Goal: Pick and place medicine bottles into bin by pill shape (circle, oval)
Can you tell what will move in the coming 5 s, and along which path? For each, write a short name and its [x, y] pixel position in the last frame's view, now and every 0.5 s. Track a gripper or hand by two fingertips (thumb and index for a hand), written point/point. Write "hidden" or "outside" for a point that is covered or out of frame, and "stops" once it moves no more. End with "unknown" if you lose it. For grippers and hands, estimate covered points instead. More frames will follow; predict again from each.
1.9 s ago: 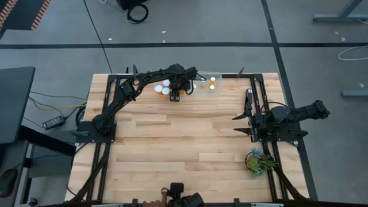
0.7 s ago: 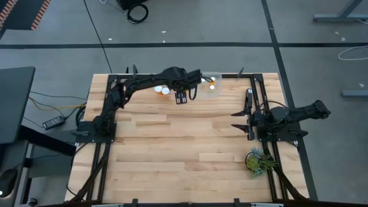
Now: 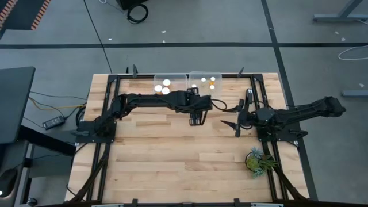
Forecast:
large orange pill bottle with white cap: hidden hidden hidden [214, 115] [214, 115] [214, 115] [216, 116] [217, 117] [218, 117] stops
robot's left gripper: [198, 101]/[199, 110] [204, 109]/[205, 117] [206, 111]/[207, 120] [208, 111]/[208, 120] [208, 111]/[208, 120] [208, 110]/[208, 122] [203, 110]/[204, 122] [196, 119]/[196, 128] [205, 114]/[206, 122] [210, 112]/[211, 123] [212, 110]/[212, 125]
robot's right gripper: [221, 120]/[222, 111] [217, 122]/[219, 109] [214, 124]/[215, 111] [214, 122]/[215, 111] [214, 121]/[214, 113] [214, 121]/[215, 113] [216, 120]/[217, 111] [218, 120]/[218, 112] [221, 121]/[221, 113] [225, 122]/[224, 113] [225, 123]/[224, 113]

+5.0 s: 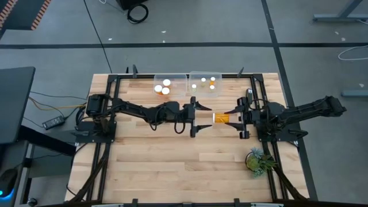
large orange pill bottle with white cap: [221, 118] [221, 118] [221, 118] [221, 118] [221, 118] [221, 118] [220, 115] [219, 110] [217, 105] [213, 98] [207, 90]
robot's left gripper: [212, 110]/[212, 125] [213, 110]/[213, 126] [220, 112]/[220, 128] [220, 111]/[220, 127] [220, 113]/[220, 125] [220, 112]/[220, 122] [220, 112]/[220, 121] [219, 105]/[220, 114] [215, 100]/[217, 109] [212, 95]/[214, 103] [205, 87]/[208, 93]
robot's right gripper: [225, 123]/[224, 113] [225, 123]/[224, 113] [224, 123]/[223, 114] [224, 123]/[224, 114] [225, 123]/[224, 114] [225, 123]/[224, 113] [225, 125]/[224, 112] [226, 117]/[227, 105] [229, 118]/[229, 106] [230, 125]/[229, 114] [228, 132]/[226, 122]

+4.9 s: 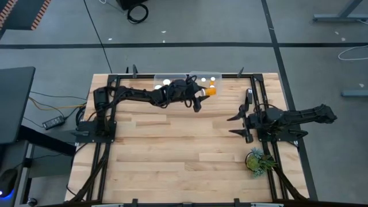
large orange pill bottle with white cap: [209, 92] [201, 84] [193, 78] [184, 76] [184, 73] [187, 69] [190, 67] hidden [174, 84] [174, 86] [175, 87]
robot's left gripper: [207, 88]/[209, 95] [198, 81]/[201, 87] [189, 77]/[193, 82] [179, 78]/[184, 82] [179, 78]/[185, 81] [183, 67]/[189, 70] [187, 72]/[192, 75] [175, 83]/[181, 86] [176, 85]/[181, 88] [177, 85]/[183, 88] [174, 88]/[180, 91]

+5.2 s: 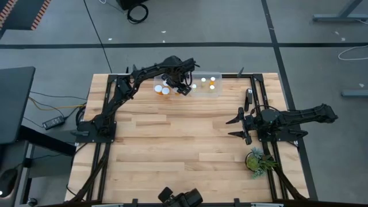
robot's left gripper: [174, 89]/[179, 93] [175, 90]/[180, 94] [172, 90]/[177, 95] [172, 91]/[177, 96] [172, 91]/[178, 96] [174, 86]/[182, 93] [178, 82]/[185, 89] [183, 87]/[186, 94] [183, 90]/[185, 95] [203, 78]/[204, 81] [216, 74]/[216, 76]

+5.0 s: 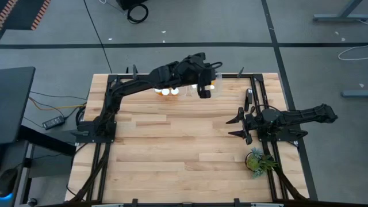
robot's left gripper: [216, 74]/[216, 76] [231, 84]/[232, 87] [233, 90]/[233, 93] [222, 75]/[223, 77] [213, 68]/[214, 70] [203, 88]/[204, 91] [183, 109]/[183, 113] [162, 117]/[162, 120] [150, 122]/[149, 124] [141, 126]/[139, 129] [141, 129]/[139, 132]

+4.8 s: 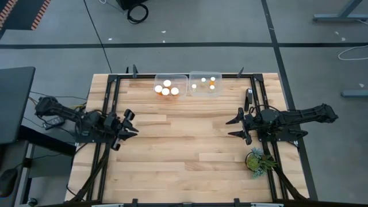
human hand: outside outside outside outside outside [0, 179]/[4, 177] [0, 174]/[6, 169] stops
robot's left gripper: [139, 131]/[137, 134] [144, 126]/[143, 129] [145, 122]/[145, 125] stops

